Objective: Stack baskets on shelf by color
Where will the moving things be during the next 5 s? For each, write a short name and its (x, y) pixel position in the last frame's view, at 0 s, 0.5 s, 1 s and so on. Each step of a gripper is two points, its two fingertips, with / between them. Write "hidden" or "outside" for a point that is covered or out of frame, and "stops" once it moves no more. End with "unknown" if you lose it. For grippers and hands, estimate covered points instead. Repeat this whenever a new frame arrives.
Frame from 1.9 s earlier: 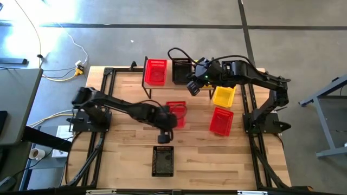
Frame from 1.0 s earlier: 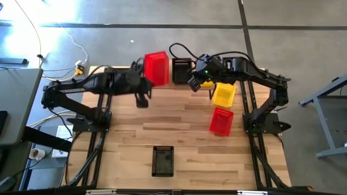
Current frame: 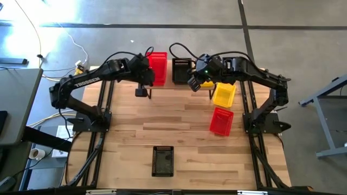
robot's left gripper: (152, 80)/(152, 80) (151, 79)/(151, 79) (151, 79)/(151, 79) (151, 77)/(151, 78) (151, 76)/(151, 80) (150, 72)/(150, 79) (151, 66)/(152, 73) stops
robot's right gripper: (193, 73)/(196, 70) (193, 73)/(196, 71) (193, 73)/(196, 71) (193, 73)/(196, 71) (193, 73)/(196, 70) (194, 76)/(197, 73) (208, 76)/(211, 74) (216, 89)/(218, 86) (217, 101)/(219, 98) (220, 106)/(223, 103) (222, 106)/(225, 103)

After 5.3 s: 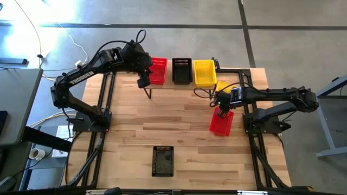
yellow plastic basket: (224, 95) (224, 95) (224, 95) (226, 96) (230, 95) (235, 83) (223, 77) (212, 71) (206, 67) stops
robot's right gripper: (222, 105)/(224, 101) (221, 106)/(223, 102) (221, 108)/(223, 104) (223, 106)/(223, 106) (226, 104)/(226, 104) (231, 86)/(231, 86) (222, 64)/(222, 64) (209, 76)/(209, 76) (209, 79)/(209, 79) (209, 79)/(209, 79) (209, 79)/(209, 77)

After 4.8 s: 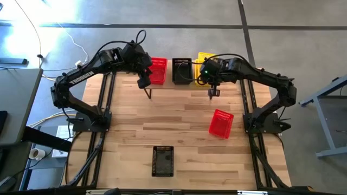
robot's left gripper: (150, 67)/(152, 73) (150, 67)/(152, 73) (153, 78)/(155, 83) (156, 108)/(157, 115) (152, 131)/(152, 138) (158, 156)/(157, 163) (157, 161)/(158, 168) (149, 155)/(154, 160) (150, 156)/(155, 161) (152, 156)/(155, 158) (155, 154)/(155, 154)
robot's right gripper: (210, 79)/(210, 78) (209, 79)/(209, 75) (208, 76)/(210, 72) (205, 79)/(208, 76) (203, 85)/(206, 83) (202, 90)/(204, 88) (202, 92)/(204, 90) (203, 97)/(206, 95) (203, 101)/(205, 98) (204, 108)/(206, 105) (205, 119)/(206, 116)

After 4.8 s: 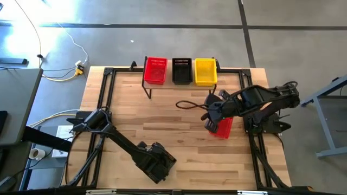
black plastic basket: (160, 162) (171, 152) (181, 141) (192, 131) (194, 129) (196, 127) (199, 127) (201, 128) (202, 129) (205, 135) (209, 138)
robot's left gripper: (154, 155)/(154, 156) (161, 146)/(161, 146) (175, 133)/(175, 133) (183, 127)/(183, 127) (185, 125)/(185, 125) (190, 124)/(190, 124) (191, 123)/(191, 123) (194, 125)/(194, 125) (193, 124)/(194, 125) (192, 124)/(195, 126) (187, 115)/(189, 118)
robot's right gripper: (205, 114)/(206, 111) (205, 129)/(206, 125) (203, 139)/(202, 135) (197, 147)/(195, 141) (194, 150)/(192, 144) (195, 145)/(193, 139) (197, 146)/(197, 140) (198, 146)/(197, 143) (198, 145)/(198, 144) (200, 149)/(200, 149) (204, 153)/(204, 153)

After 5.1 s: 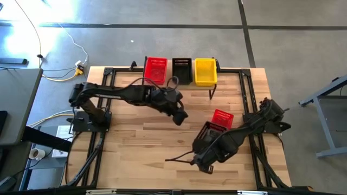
black plastic basket: (210, 138) (205, 112) (196, 81) (186, 67) (183, 65) (181, 65) (182, 66) stops
robot's left gripper: (185, 113)/(187, 116) (174, 98)/(176, 102) (161, 76)/(163, 79) (157, 69)/(160, 72) (156, 66)/(159, 70) stops
robot's right gripper: (203, 152)/(203, 152) (199, 130)/(199, 130) (191, 97)/(191, 97) (183, 83)/(183, 83) (181, 79)/(181, 79) (180, 78)/(180, 78) (180, 81)/(180, 81) (180, 81)/(180, 81) (181, 80)/(180, 79) (180, 81)/(180, 78) (181, 79)/(181, 76)

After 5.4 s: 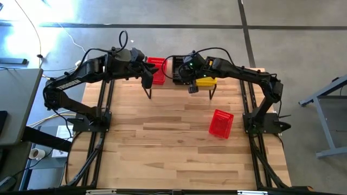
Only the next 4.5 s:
robot's left gripper: (155, 66)/(158, 69) (155, 65)/(158, 69) (155, 65)/(158, 69) (155, 66)/(158, 69) (152, 69)/(155, 74) (152, 71)/(154, 75) (151, 71)/(153, 76) (154, 73)/(156, 78) (155, 74)/(157, 78) (157, 82)/(159, 87)
robot's right gripper: (181, 79)/(180, 75) (181, 81)/(181, 76) (183, 79)/(183, 74) (183, 79)/(183, 74) (187, 93)/(189, 89) (202, 102)/(205, 98) (217, 113)/(221, 110) (226, 116)/(231, 116) (229, 121)/(234, 121) (228, 123)/(228, 123)

